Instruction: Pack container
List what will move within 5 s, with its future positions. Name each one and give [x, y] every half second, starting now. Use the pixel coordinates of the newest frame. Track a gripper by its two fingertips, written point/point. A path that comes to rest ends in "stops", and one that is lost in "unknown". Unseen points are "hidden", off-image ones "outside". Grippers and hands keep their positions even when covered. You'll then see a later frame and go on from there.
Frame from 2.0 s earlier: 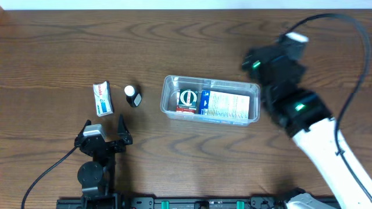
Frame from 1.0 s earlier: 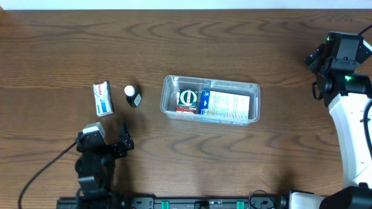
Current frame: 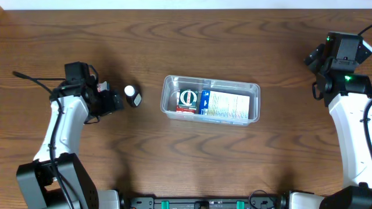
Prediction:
white Panadol packet: [103, 99] [103, 99] [103, 99] [102, 99] [100, 92] [95, 74] [167, 49] [222, 88] [234, 98] [229, 100] [225, 103]
robot's left gripper: [91, 113]/[117, 103] [77, 95]/[105, 89] [85, 96]/[112, 92] [93, 97]/[107, 95] [97, 96]/[103, 95] [88, 72]/[96, 72] [165, 49]/[171, 55] [221, 86]/[222, 93] [233, 95]/[233, 102] [227, 96]/[227, 103] [226, 99]/[226, 106]

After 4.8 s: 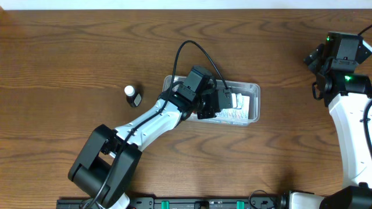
robot's left gripper: [226, 99]/[226, 105] [225, 100]/[225, 107] [225, 101]/[225, 107] [225, 98]/[225, 110] [232, 82]/[233, 100] [182, 56]/[207, 84] [113, 71]/[147, 75] [113, 80]/[142, 78] [117, 86]/[142, 84] [121, 87]/[141, 85] [122, 86]/[139, 84]

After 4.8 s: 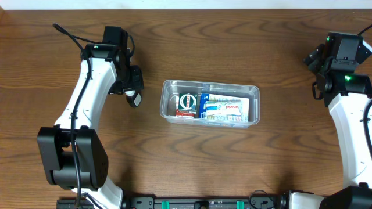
small dark bottle with white cap: [133, 96] [133, 96] [133, 96] [133, 96] [133, 96] [133, 96] [134, 96] [134, 96] [134, 96] [132, 93] [142, 81]
robot's left gripper: [122, 87]/[140, 85] [123, 87]/[139, 85] [124, 89]/[139, 88] [124, 88]/[138, 89] [124, 88]/[138, 91] [126, 88]/[136, 89] [127, 88]/[135, 90] [126, 86]/[136, 89] [129, 91]/[135, 93] [128, 89]/[134, 91] [132, 74]/[139, 74]

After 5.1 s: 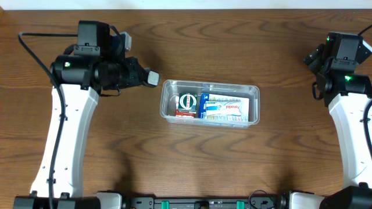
small dark bottle with white cap: [145, 77] [164, 88] [170, 93] [170, 94] [171, 95] [171, 97] stops
robot's left gripper: [138, 75]/[145, 74] [160, 86]/[168, 86] [166, 90]/[174, 90] [167, 91]/[175, 90] [168, 90]/[175, 89] [167, 91]/[175, 90] [168, 94]/[175, 93] [167, 95]/[174, 94] [168, 95]/[174, 94] stops

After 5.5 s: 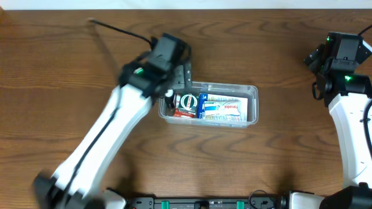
robot's left gripper: [156, 74]/[186, 74] [119, 92]/[158, 93] [75, 127]/[117, 122] [75, 117]/[108, 106] [84, 117]/[116, 112] [88, 116]/[119, 112] [92, 121]/[122, 116] stops
robot's right gripper: [321, 55]/[345, 78] [321, 55]/[345, 78] [321, 55]/[345, 78] [321, 55]/[345, 78] [321, 55]/[345, 78] [321, 55]/[345, 78] [321, 55]/[345, 78] [321, 55]/[345, 78] [321, 55]/[345, 78] [301, 52]/[327, 72] [260, 67]/[290, 78]

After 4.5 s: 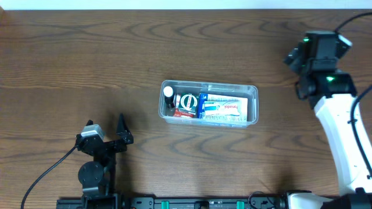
robot's right gripper: [301, 52]/[327, 72] [260, 67]/[290, 78] [260, 95]/[291, 90] [266, 114]/[296, 110] [264, 120]/[293, 117] [267, 118]/[298, 115] stops

